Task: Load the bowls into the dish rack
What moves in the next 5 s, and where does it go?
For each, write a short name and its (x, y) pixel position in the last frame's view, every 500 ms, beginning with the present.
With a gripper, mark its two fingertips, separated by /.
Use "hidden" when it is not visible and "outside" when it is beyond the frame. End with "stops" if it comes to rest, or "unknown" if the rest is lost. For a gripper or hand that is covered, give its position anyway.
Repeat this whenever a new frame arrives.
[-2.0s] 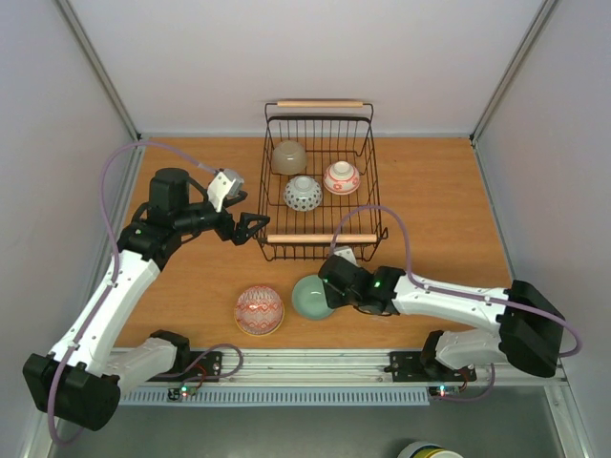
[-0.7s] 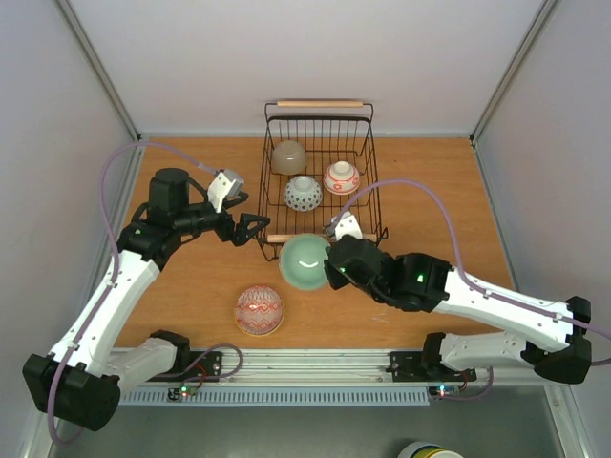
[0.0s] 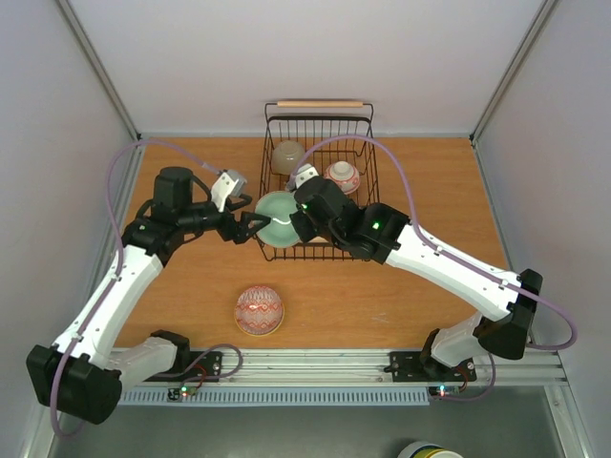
pale green bowl: (281, 219) (278, 218) (277, 228) (278, 239) (278, 236) (285, 215) (325, 177) (344, 193) (341, 204) (341, 213) (339, 218)
robot's left gripper: (253, 197)/(270, 218) (262, 204)/(262, 205) (264, 210)/(264, 211) (267, 221)/(267, 222) (263, 219)/(264, 219) (253, 203)/(266, 223) (247, 193)/(264, 215) stops
robot's right gripper: (297, 198)/(298, 197) (292, 197)/(293, 196) (291, 213)/(316, 196) (288, 240)/(304, 222) (288, 238)/(293, 229) (294, 213)/(302, 208) (306, 176)/(331, 170) (326, 186)/(351, 175) (328, 201)/(349, 187) (326, 210)/(345, 194) (320, 219)/(344, 197)

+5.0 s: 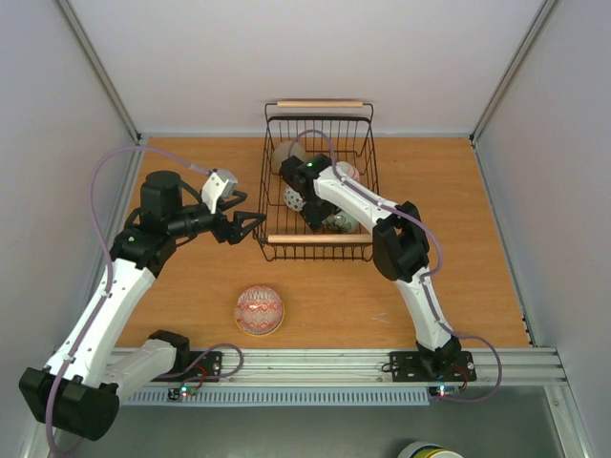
bowl with red inside and blue patterned outside: (259, 309) (259, 309) (259, 309) (259, 309) (259, 309) (260, 312) (262, 313) (268, 295) (276, 258) (281, 223) (274, 219)
robot's left gripper: (247, 193)/(264, 215) (247, 193)/(264, 215) (246, 193)/(264, 214) (230, 184)/(254, 201) (211, 178)/(240, 190) (203, 176)/(233, 186) (204, 175)/(235, 187) (215, 178)/(244, 192) (241, 189)/(261, 211) (257, 203)/(269, 223) (261, 209)/(262, 209)
robot's right gripper: (319, 220)/(344, 198) (306, 197)/(338, 178) (271, 253)/(287, 235) (275, 293)/(287, 277) (270, 297)/(280, 283) (268, 299)/(274, 291) (270, 292)/(270, 292) (276, 271)/(276, 271) (305, 217)/(305, 217) (297, 201)/(297, 201) (284, 199)/(284, 199)

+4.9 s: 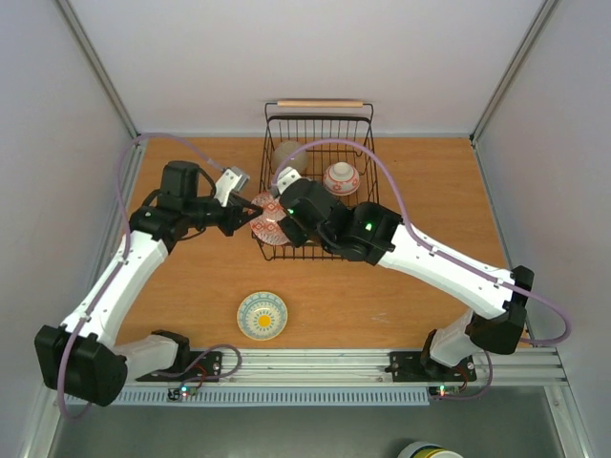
bowl with red inside and blue patterned outside: (274, 219) (272, 225) (273, 237) (272, 244) (278, 238) (297, 196) (300, 200) (302, 210) (301, 219) (294, 221) (292, 220)
robot's left gripper: (261, 208)/(262, 209) (260, 210)/(261, 210) (265, 221)/(266, 222) (264, 225)/(264, 226) (258, 217)/(262, 226) (238, 188)/(262, 215) (234, 184)/(260, 210) stops
robot's right gripper: (288, 199)/(288, 199) (282, 211)/(312, 188) (277, 232)/(298, 210) (272, 247)/(283, 230) (275, 243)/(284, 232) (282, 192)/(304, 180) (286, 199)/(305, 184) (289, 218)/(304, 200) (289, 221)/(304, 203) (280, 234)/(301, 207) (285, 204)/(314, 182)

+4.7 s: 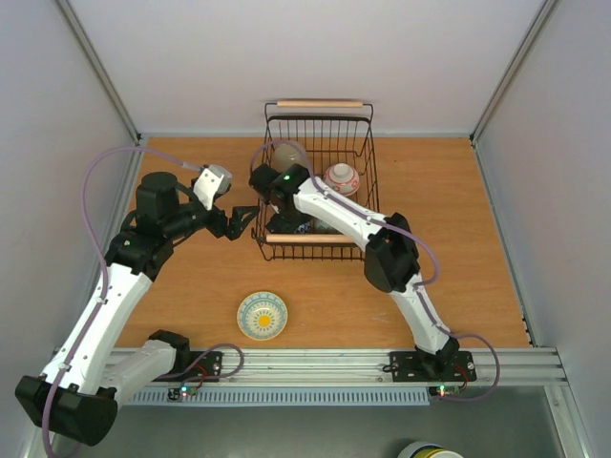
yellow bowl with teal patterned inside: (262, 316) (262, 316) (262, 316) (262, 316) (262, 318) (270, 315) (284, 282) (286, 252) (278, 239) (270, 226) (273, 239)
robot's left gripper: (230, 183)/(258, 207) (230, 182)/(258, 206) (223, 179)/(254, 200) (224, 180)/(254, 201) (224, 180)/(254, 201) (226, 181)/(256, 203) (238, 186)/(262, 212) (249, 195)/(266, 217) (256, 205)/(260, 210) (257, 207)/(257, 208) (265, 220)/(265, 221)
robot's right gripper: (281, 232)/(303, 206) (299, 193)/(332, 175) (291, 257)/(307, 242) (282, 298)/(296, 284) (272, 308)/(280, 300) (272, 303)/(272, 303) (295, 257)/(295, 257) (305, 217)/(305, 217) (287, 197)/(287, 197) (278, 205)/(288, 196) (283, 228)/(311, 205)

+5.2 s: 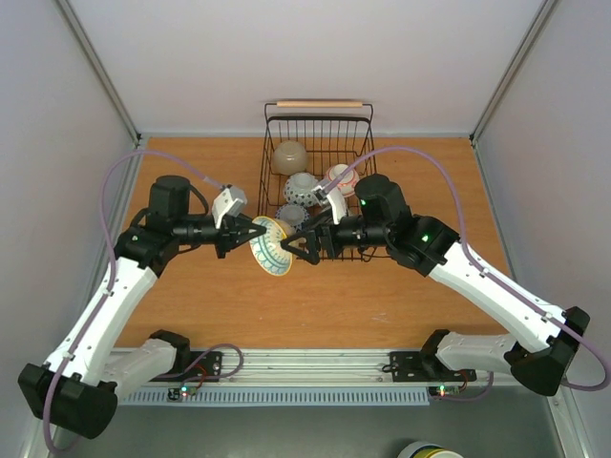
yellow bowl with teal patterned inside: (273, 245) (274, 248) (270, 246) (264, 205) (316, 157) (319, 150) (325, 158) stops
robot's left gripper: (264, 226)/(265, 226) (265, 228)/(265, 229) (261, 222)/(265, 231) (245, 191)/(266, 218) stops
robot's right gripper: (281, 240)/(301, 219) (282, 247)/(289, 233) (282, 241)/(285, 234) (261, 195)/(277, 184) (300, 150)/(321, 142) (301, 141)/(322, 132) (311, 153)/(329, 144) (311, 157)/(328, 145) (314, 162)/(337, 143) (308, 162)/(333, 144) (307, 144)/(321, 137)

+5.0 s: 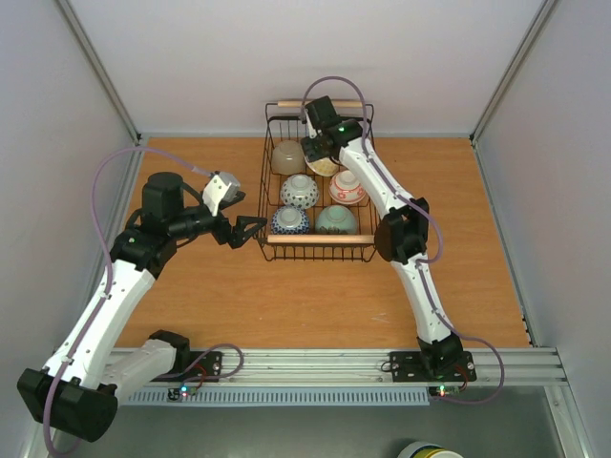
robot's right gripper: (309, 143)/(319, 138) (314, 157)/(314, 157) (314, 160)/(314, 160) (314, 161)/(314, 161) (310, 159)/(310, 159) (308, 140)/(308, 140) (313, 138)/(313, 138) (306, 148)/(321, 143) (319, 142)/(342, 138) (318, 142)/(342, 143) (321, 140)/(333, 141)

